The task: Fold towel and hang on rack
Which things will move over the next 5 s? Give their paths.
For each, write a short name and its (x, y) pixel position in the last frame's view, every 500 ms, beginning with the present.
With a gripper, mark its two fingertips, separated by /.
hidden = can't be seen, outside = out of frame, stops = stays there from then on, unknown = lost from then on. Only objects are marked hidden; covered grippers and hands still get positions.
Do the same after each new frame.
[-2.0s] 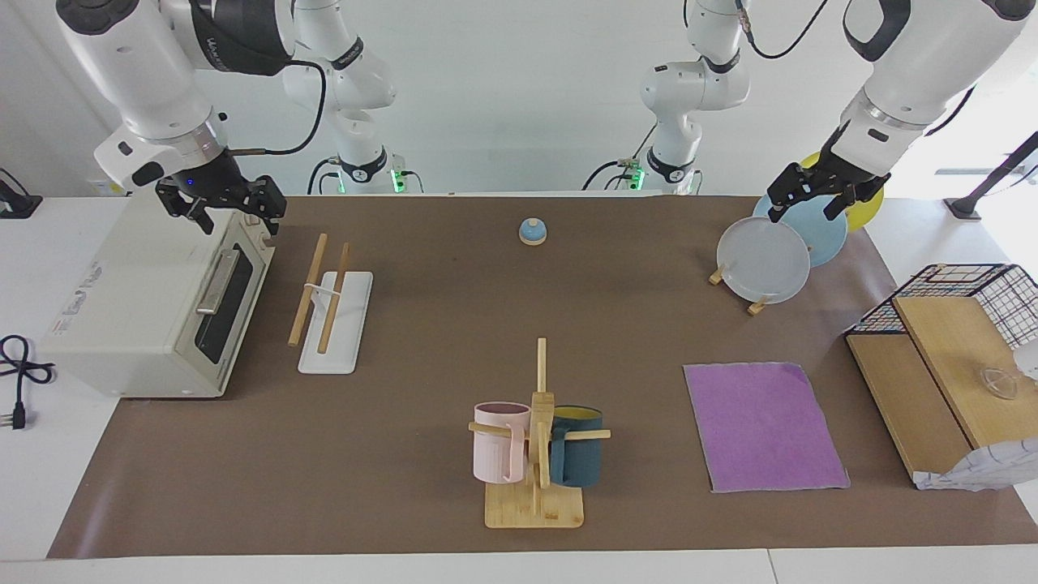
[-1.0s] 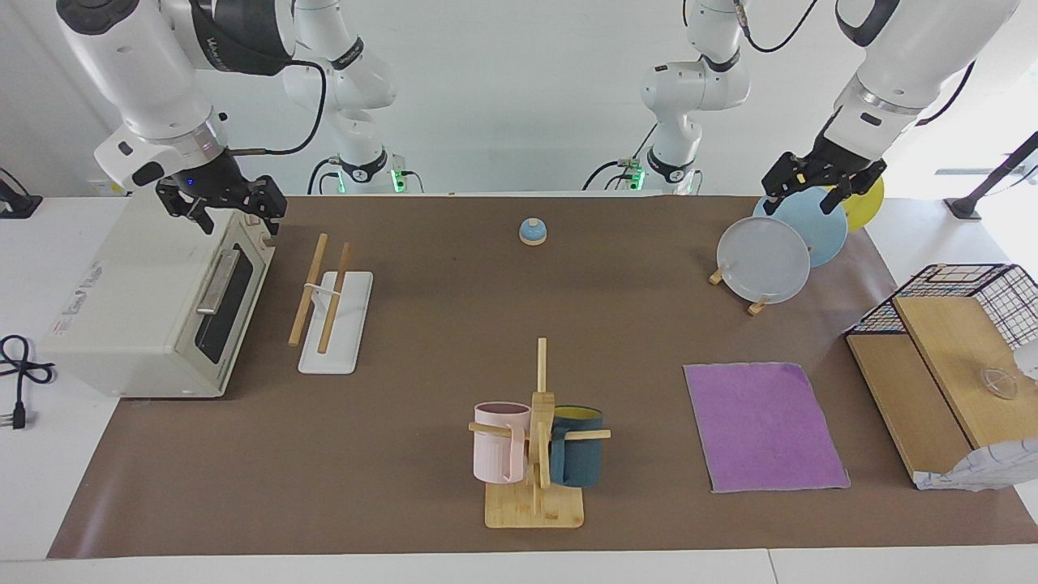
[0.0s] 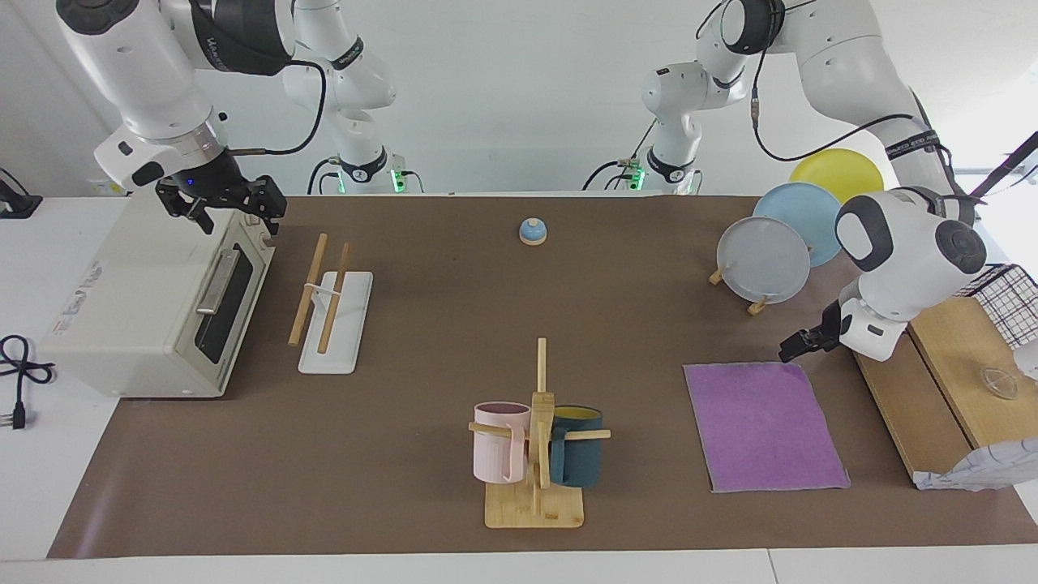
purple and grey towel: (764, 427) (764, 427) (764, 427) (764, 427) (764, 427) (766, 428) (757, 426) (731, 420) (723, 418) stops
robot's left gripper: (787, 361)/(826, 350) (799, 384)/(833, 372) (803, 388)/(826, 379) (810, 385)/(811, 385) (812, 386)/(812, 386) (820, 390)/(820, 389) (776, 378)/(776, 378) (694, 373)/(695, 373) (702, 362)/(730, 363) (739, 369)/(778, 372) (725, 382)/(760, 386)
robot's right gripper: (212, 230)/(272, 230) (212, 230)/(272, 230) (225, 231)/(285, 229) (249, 234)/(297, 231) (259, 235)/(297, 232) (271, 235)/(308, 230) (275, 234)/(312, 230) (315, 229)/(348, 228) (342, 223)/(376, 223) (396, 216)/(423, 222) (459, 209)/(475, 221)

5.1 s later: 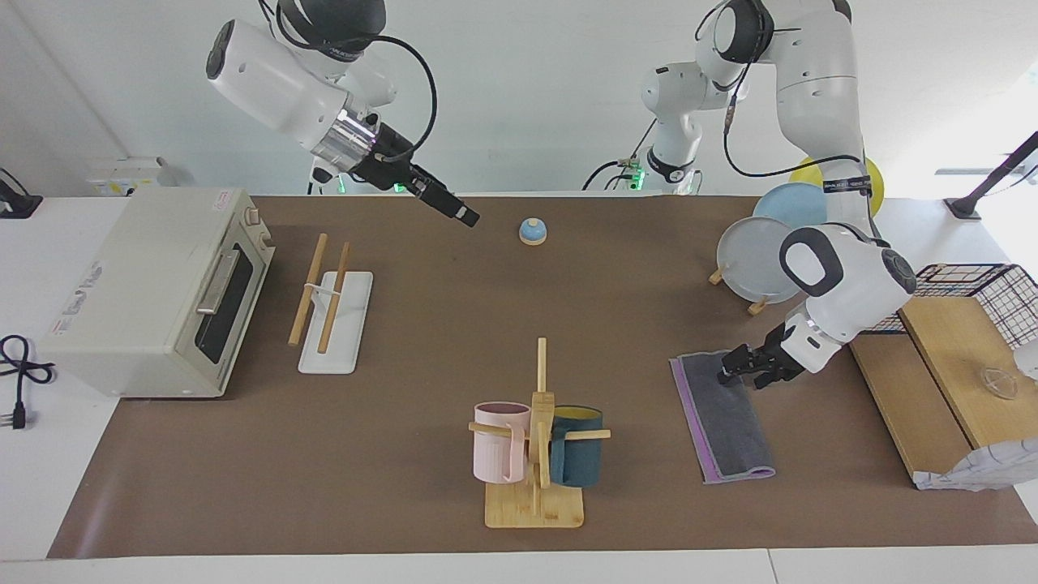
purple and grey towel: (722, 417) (722, 417) (722, 417) (722, 417) (709, 396) (689, 367) (622, 302) (558, 250) (548, 242) stops
robot's left gripper: (724, 382)/(758, 387) (720, 384)/(750, 388) (726, 388)/(740, 390) (732, 389)/(733, 389) (733, 387)/(734, 387) (698, 350)/(698, 350) (647, 290)/(647, 289) (571, 235)/(570, 234) (565, 225)/(565, 224) stops
robot's right gripper: (460, 208)/(475, 221) (436, 211)/(452, 219) (447, 207)/(463, 217) (445, 206)/(463, 217) (444, 206)/(463, 217) (444, 206)/(463, 217) (449, 203)/(470, 214) (471, 208)/(491, 221) (511, 203)/(525, 224) (516, 206)/(530, 229) (534, 214)/(547, 232)

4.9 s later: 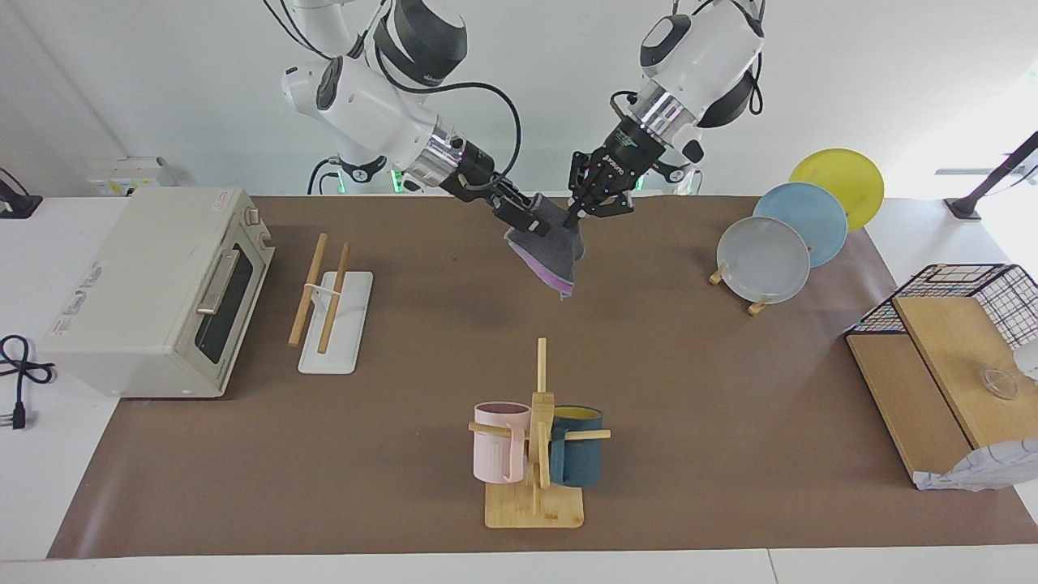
purple and grey towel: (548, 245) (553, 245) (552, 247) (533, 246) (457, 245) (401, 254) (365, 263) (398, 272) (340, 297) (315, 288) (298, 285)
robot's left gripper: (566, 226)/(565, 225) (566, 226)/(565, 225) (563, 227)/(556, 218) (599, 243)/(569, 208) (688, 263)/(669, 232) (722, 251)/(738, 233) (755, 236)/(800, 226) (744, 233)/(794, 230) (749, 242)/(801, 240) (761, 237)/(814, 234) (762, 237)/(815, 234)
robot's right gripper: (533, 210)/(547, 231) (544, 227)/(545, 228) (545, 226)/(546, 227) (526, 216)/(527, 216) (441, 222)/(442, 221) (368, 229)/(369, 228) (344, 239)/(345, 239) (392, 244)/(393, 244) (319, 272)/(321, 271) (276, 272)/(277, 271) (254, 270)/(255, 269)

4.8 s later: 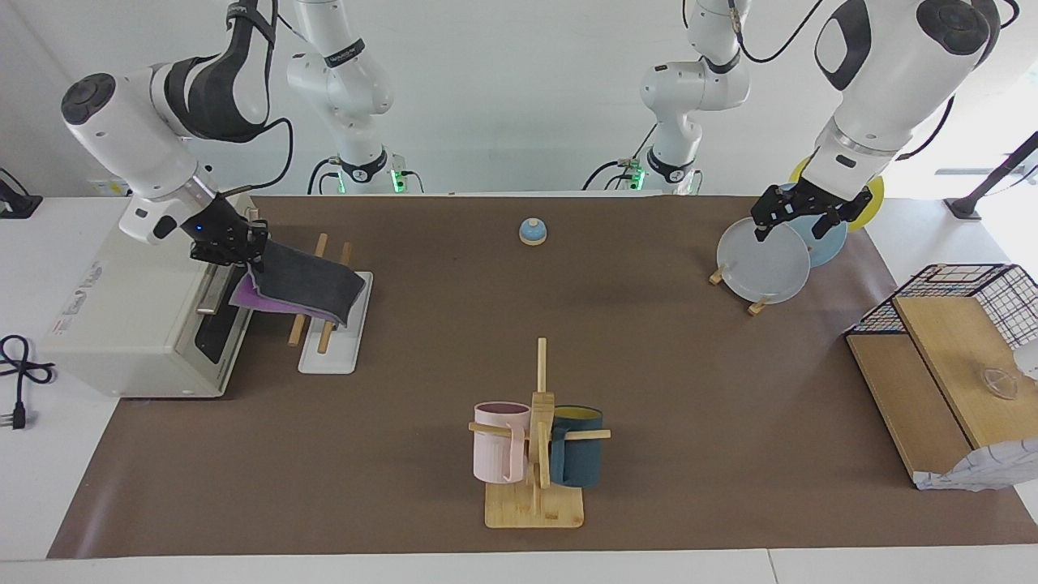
purple and grey towel: (298, 284) (298, 285) (326, 291) stops
robot's right gripper: (258, 270)/(259, 270) (257, 270)/(258, 269) (252, 270)/(266, 265) (222, 268)/(272, 252) (229, 237)/(285, 226) (231, 229)/(288, 222) (229, 227)/(287, 220) (226, 231)/(283, 225) (217, 234)/(275, 230) (212, 236)/(270, 233) (208, 236)/(267, 233)

